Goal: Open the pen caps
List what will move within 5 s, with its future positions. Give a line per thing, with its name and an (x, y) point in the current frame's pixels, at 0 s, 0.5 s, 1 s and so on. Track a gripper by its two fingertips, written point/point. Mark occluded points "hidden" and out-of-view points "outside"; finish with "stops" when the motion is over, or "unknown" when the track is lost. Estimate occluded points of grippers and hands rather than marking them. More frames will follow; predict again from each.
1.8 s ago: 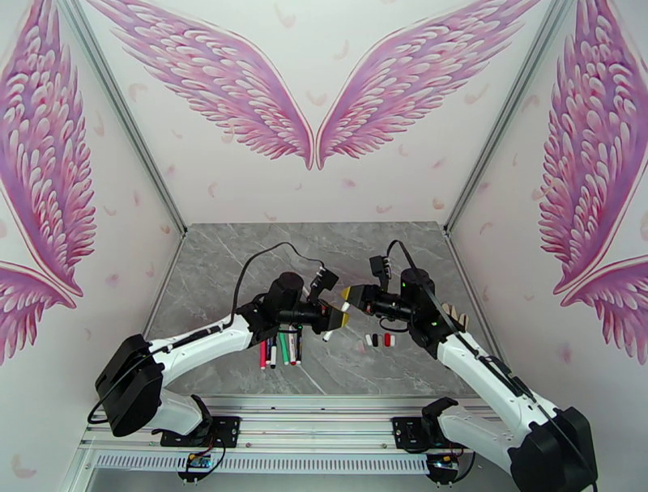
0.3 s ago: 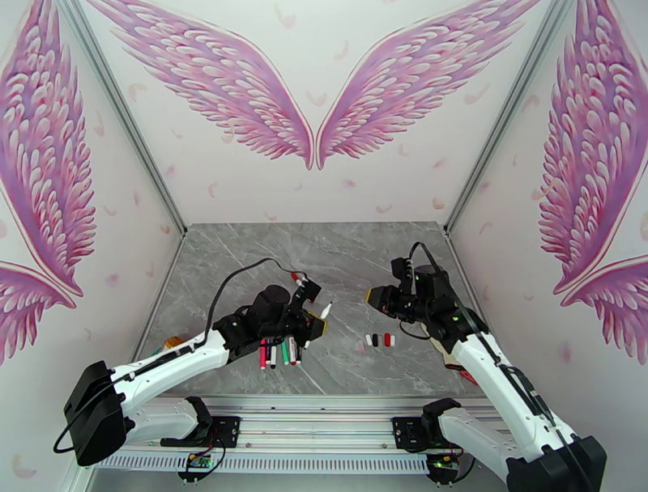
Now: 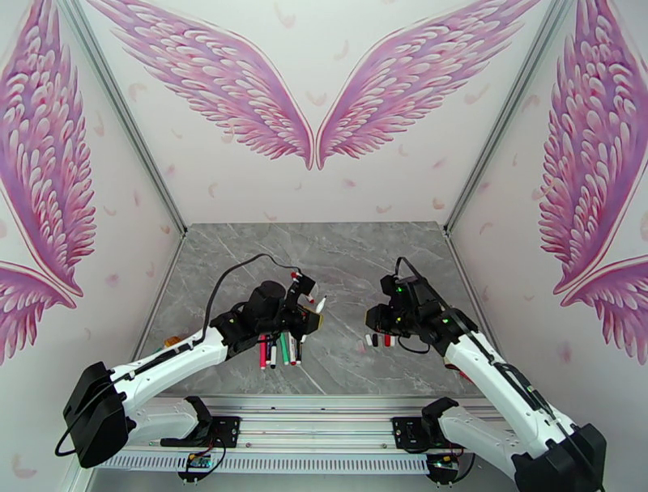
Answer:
white marker with black tip: (314, 319) (311, 315) (311, 315) (311, 315) (311, 315) (310, 320) (309, 329) (309, 338) (310, 340) stops
left gripper: (313, 313)/(321, 317) (310, 310)/(318, 314) (309, 309)/(317, 313) (309, 309)/(317, 313) (309, 309)/(317, 313) (308, 314)/(316, 318) (307, 325)/(314, 327) (306, 334)/(313, 335) (307, 337)/(314, 337) (308, 340)/(316, 340) (303, 333)/(315, 333)
right gripper: (367, 321)/(373, 317) (363, 352)/(371, 351) (362, 359)/(370, 359) (361, 362)/(370, 362) (360, 361)/(371, 360) (356, 353)/(373, 350) (350, 351)/(371, 346) (344, 350)/(369, 343) stops

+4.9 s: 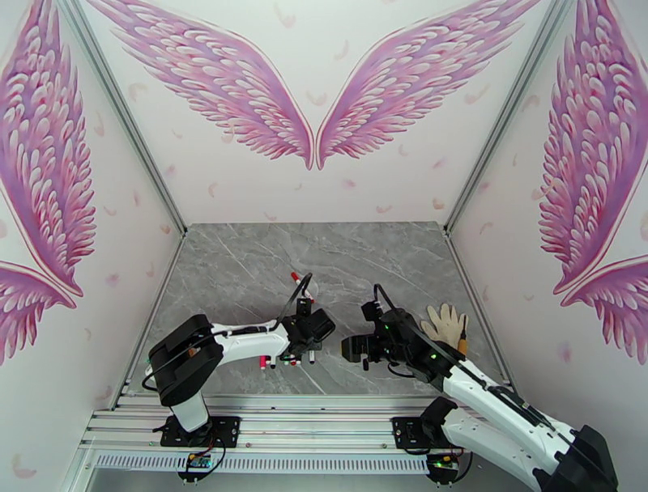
white marker with red tip: (305, 290) (305, 290) (305, 290) (305, 290) (304, 290) (302, 290) (301, 290) (303, 300) (317, 312) (331, 323) (337, 328)
red pen cap: (296, 276) hidden hidden hidden hidden hidden hidden (309, 285) (323, 292) (340, 303) (347, 309)
left gripper: (306, 340)/(317, 340) (293, 304)/(308, 305) (296, 290)/(313, 290) (299, 288)/(316, 288) (299, 288)/(313, 288) (298, 288)/(309, 288) (298, 288)/(305, 288) (300, 297)/(307, 298) (313, 309)/(321, 312) (326, 320)/(334, 324) (332, 325)/(340, 329)
right gripper: (343, 350)/(369, 343) (342, 350)/(369, 343) (343, 351)/(369, 344) (345, 353)/(371, 346) (345, 351)/(372, 344) (345, 349)/(372, 342) (345, 347)/(372, 340) (349, 336)/(374, 329) (347, 318)/(369, 323) (341, 305)/(361, 319) (340, 301)/(357, 314)

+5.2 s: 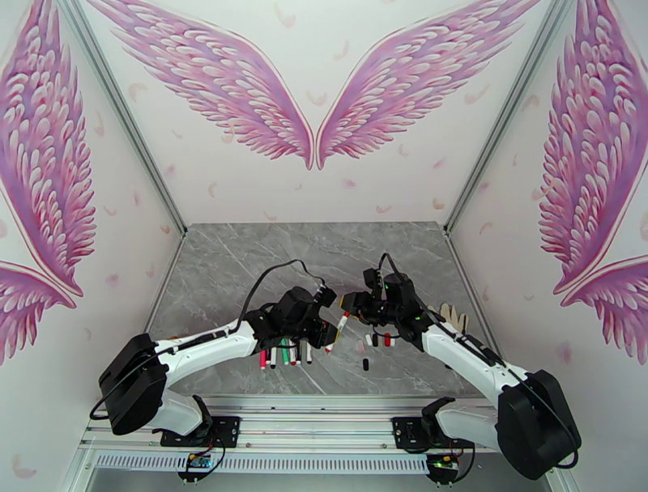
white marker with red tip: (338, 329) (338, 329) (340, 327) (341, 326) (342, 326) (342, 326) (342, 329) (341, 331) (340, 334) (329, 333) (308, 314)
red pen cap: (348, 310) (348, 309) (350, 306) (351, 305) (352, 305) (352, 306) (355, 307) (357, 308) (359, 309) (369, 301) hidden
left gripper: (333, 326)/(341, 330) (333, 326)/(341, 330) (336, 324)/(344, 328) (337, 323)/(345, 327) (339, 323)/(348, 327) (341, 323)/(350, 327) (341, 325)/(349, 330) (340, 327)/(348, 332) (339, 329)/(347, 335) (327, 328)/(336, 334) (306, 311)/(314, 314)
right gripper: (341, 301)/(355, 311) (342, 302)/(350, 307) (344, 300)/(352, 304) (345, 299)/(353, 303) (346, 299)/(354, 303) (347, 300)/(354, 303) (350, 300)/(357, 303) (353, 300)/(360, 304) (355, 301)/(362, 305) (362, 297)/(370, 300) (366, 326)/(373, 327)

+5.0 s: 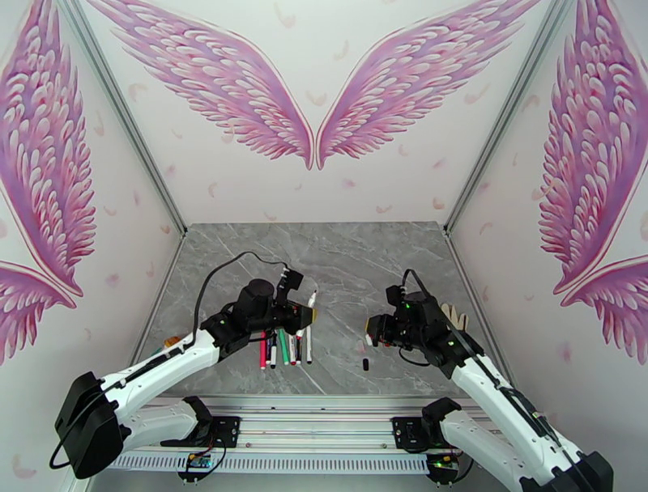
white marker with red tip: (308, 314) (305, 315) (308, 318) (310, 320) (313, 323) (315, 323) (317, 328) (315, 331) (317, 334) (320, 336) (320, 339)
left gripper: (306, 311)/(314, 314) (304, 312)/(312, 315) (306, 315)/(314, 318) (308, 317)/(317, 320) (311, 319)/(320, 322) (313, 319)/(322, 322) (315, 324)/(323, 327) (312, 328)/(320, 330) (314, 331)/(322, 333) (316, 335)/(324, 335) (316, 338)/(325, 338)
right gripper: (366, 326)/(373, 327) (373, 344)/(380, 344) (376, 355)/(384, 355) (375, 357)/(383, 357) (372, 356)/(380, 356) (369, 356)/(379, 356) (363, 344)/(382, 342) (353, 338)/(382, 333) (354, 340)/(383, 334) stops

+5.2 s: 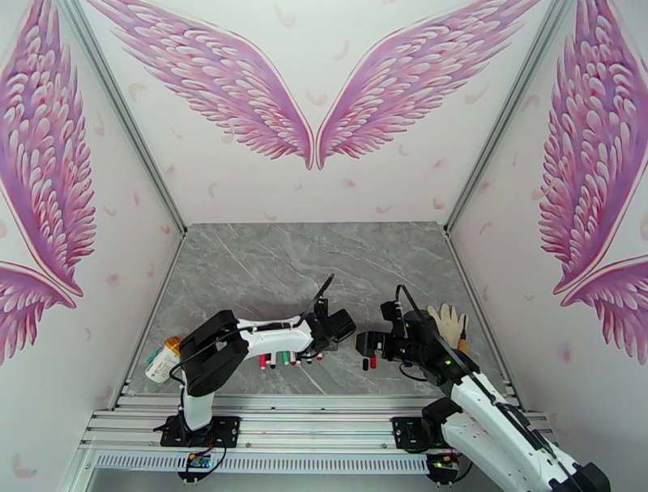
left gripper: (316, 339)/(324, 339) (315, 340)/(323, 340) (315, 341)/(323, 341) (314, 341)/(322, 341) (312, 339)/(323, 339) (310, 328)/(326, 329) (307, 317)/(329, 318) (269, 298)/(304, 300) (220, 291)/(261, 291) (202, 291)/(244, 289) (190, 293)/(234, 289)
right gripper: (355, 343)/(386, 337) (355, 343)/(386, 337) (355, 343)/(386, 337) (355, 344)/(386, 338) (355, 344)/(386, 338) (355, 341)/(386, 335) (355, 338)/(387, 333) (359, 327)/(394, 322) (371, 312)/(409, 309) (377, 302)/(417, 302) (381, 293)/(423, 297)

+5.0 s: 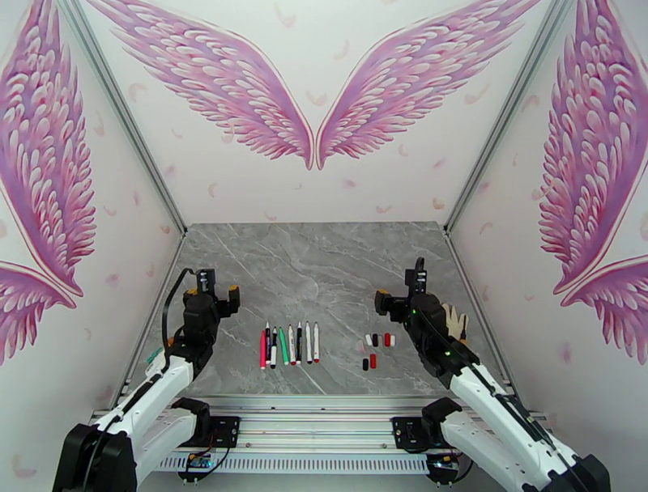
right gripper: (381, 293)/(423, 297) (383, 291)/(426, 294) (384, 288)/(425, 290) (386, 287)/(428, 289) (390, 286)/(432, 289) (392, 285)/(433, 288) (386, 283)/(428, 285) stops

